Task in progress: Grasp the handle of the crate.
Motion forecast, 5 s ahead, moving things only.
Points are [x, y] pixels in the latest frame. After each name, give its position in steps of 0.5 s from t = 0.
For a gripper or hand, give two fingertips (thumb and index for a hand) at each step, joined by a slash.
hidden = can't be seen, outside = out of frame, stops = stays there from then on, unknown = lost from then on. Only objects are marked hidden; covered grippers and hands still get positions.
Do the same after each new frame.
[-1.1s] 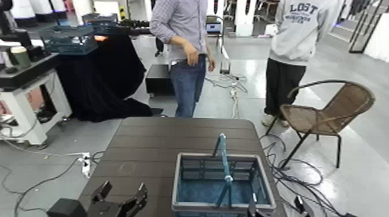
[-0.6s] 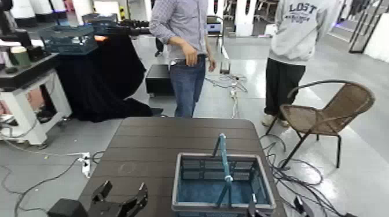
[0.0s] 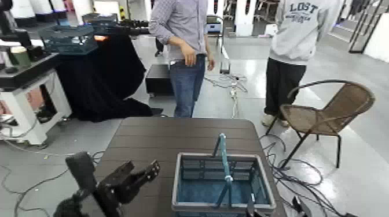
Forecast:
blue plastic crate with handle: [222, 184] [222, 184] [222, 184] [222, 184] [222, 184] [222, 184] [222, 184] [222, 185] [220, 185] [212, 188] [205, 191]
human hand on the left: [195, 61]/[191, 66] [195, 61]/[191, 66] [196, 61]/[192, 66] [196, 61]/[192, 66] [180, 69]/[177, 73] [171, 76]/[168, 79] [170, 77]/[168, 81] stops
robot's left gripper: [130, 169]/[156, 168] [144, 168]/[162, 161] [167, 168]/[180, 157] [184, 167]/[197, 155] [198, 167]/[212, 153] [209, 170]/[222, 153] [219, 168]/[230, 152] [228, 162]/[231, 157] [229, 160]/[230, 159] [225, 160]/[226, 159] [217, 164]/[218, 163]
robot's right gripper: [253, 202]/[296, 203] [253, 201]/[295, 202] [251, 201]/[294, 201] [249, 200]/[291, 200] [248, 199]/[290, 200] [246, 199]/[288, 199] [245, 199]/[286, 199] [244, 199]/[286, 199] [244, 199]/[286, 198] [247, 198]/[289, 199] [252, 196]/[295, 197]

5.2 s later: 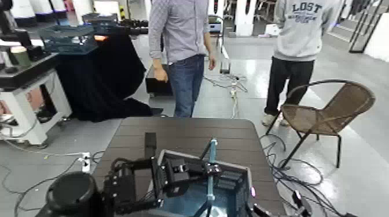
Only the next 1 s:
blue plastic crate with handle: [202, 192] [204, 201] [206, 208]
robot's left gripper: [217, 170]/[218, 169] [213, 182]/[213, 180] [216, 193]/[216, 190]

